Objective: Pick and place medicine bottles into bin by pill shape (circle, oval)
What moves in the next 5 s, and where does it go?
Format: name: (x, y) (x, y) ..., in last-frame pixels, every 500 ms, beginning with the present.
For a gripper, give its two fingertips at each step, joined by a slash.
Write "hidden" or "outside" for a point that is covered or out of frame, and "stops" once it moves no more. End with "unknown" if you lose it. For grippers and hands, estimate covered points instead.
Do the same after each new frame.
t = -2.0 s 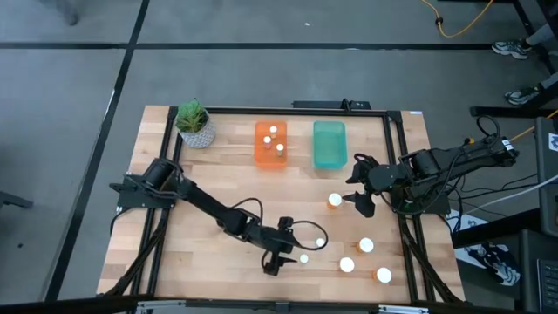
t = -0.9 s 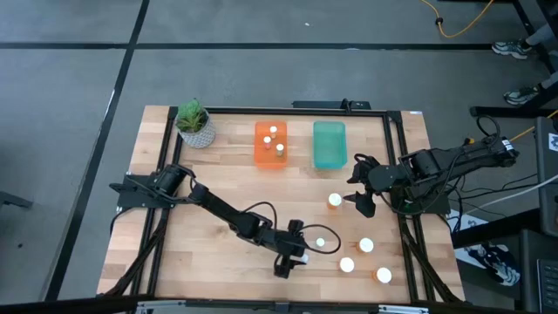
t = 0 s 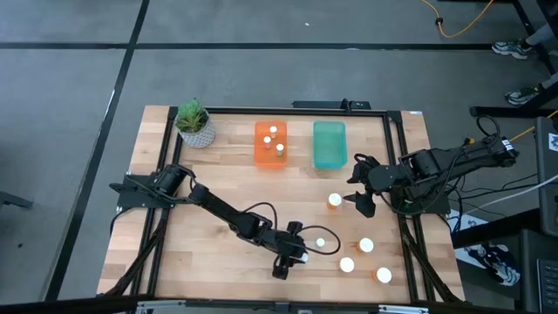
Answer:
small white-capped pill bottle: (303, 258) (290, 215) (278, 173) (269, 149) (269, 151) (272, 154) stops
robot's left gripper: (307, 254)/(305, 261) (299, 228)/(296, 234) (277, 164)/(276, 170) (269, 144)/(269, 149) (272, 151)/(272, 156) (273, 153)/(274, 157) (274, 153)/(274, 158) (274, 152)/(274, 160) (276, 144)/(277, 154) (285, 188)/(284, 199) (299, 213)/(298, 225)

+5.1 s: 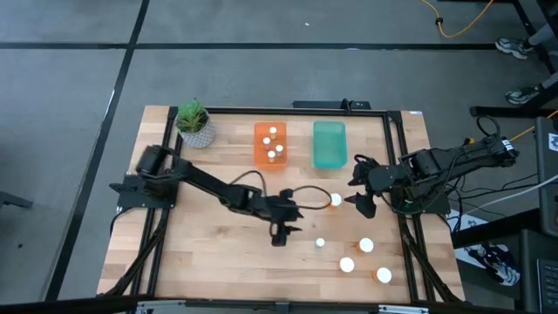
small white-capped pill bottle: (320, 242) (320, 242) (320, 242) (320, 242) (316, 235) (296, 203) (275, 170) (262, 149) (258, 147) (263, 153) (264, 153)
robot's left gripper: (302, 218)/(301, 229) (316, 237)/(314, 248) (316, 236)/(316, 247) (323, 236)/(322, 247) (324, 237)/(323, 245) (312, 213)/(312, 220) (274, 158)/(274, 164) (265, 147)/(265, 152) (260, 145)/(261, 150) (266, 151)/(267, 155) (266, 151)/(266, 155)
robot's right gripper: (345, 200)/(349, 185) (352, 185)/(356, 169) (359, 179)/(362, 162) (360, 179)/(363, 162) (360, 179)/(363, 162) (362, 179)/(365, 163) (361, 167)/(367, 151) (360, 163)/(368, 148) stops

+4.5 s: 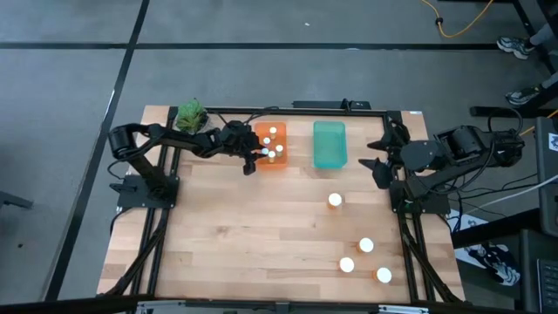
robot's left gripper: (266, 151)/(267, 155) (266, 151)/(266, 155) (265, 150)/(266, 156) (268, 147)/(269, 154) (265, 146)/(266, 153) (266, 151)/(268, 157) (264, 150)/(266, 156) (265, 147)/(267, 156) (272, 141)/(274, 150) (261, 151)/(265, 159) (238, 157)/(242, 166)

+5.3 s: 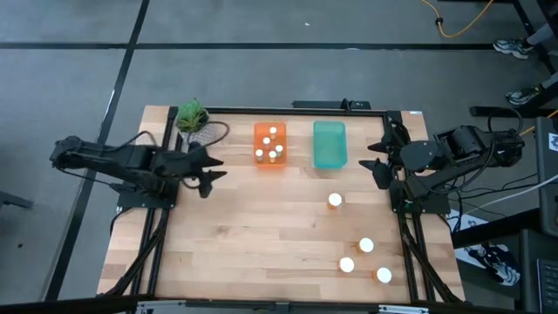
robot's right gripper: (360, 162)/(368, 149) (360, 162)/(368, 148) (360, 162)/(368, 148) (358, 165)/(367, 151) (353, 177)/(361, 163) (353, 200)/(364, 191) (347, 214)/(359, 205) (344, 218)/(354, 207) (340, 218)/(351, 207) (335, 214)/(347, 204) (334, 215)/(346, 204)

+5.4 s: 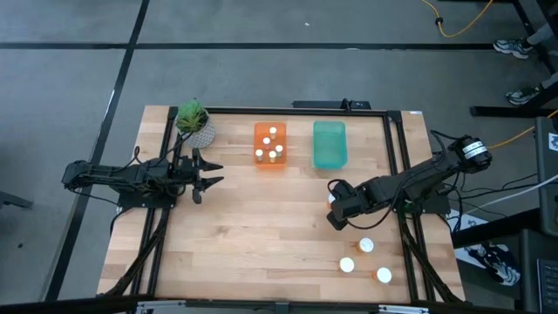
large amber pill bottle: (334, 201) hidden hidden hidden hidden hidden (323, 132) stops
robot's right gripper: (333, 216)/(347, 203) (329, 209)/(343, 197) (328, 206)/(341, 197) (330, 202)/(338, 195) (323, 168)/(331, 158) (326, 135)/(335, 129) (321, 139)/(329, 132) (320, 136)/(328, 131) (318, 136)/(328, 130) (322, 131)/(333, 125) (337, 158)/(348, 150)

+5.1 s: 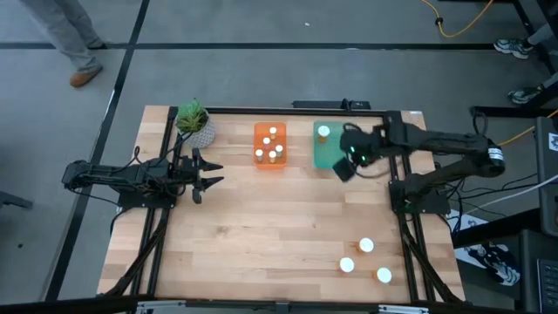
robot's right gripper: (341, 168)/(351, 159) (356, 208)/(367, 198) (358, 231)/(370, 222) (361, 250)/(375, 243) (361, 254)/(382, 243) (356, 251)/(376, 242) (357, 248)/(374, 241) (359, 246)/(369, 242) (348, 223)/(359, 218) (332, 171)/(342, 163) (329, 148)/(338, 141)

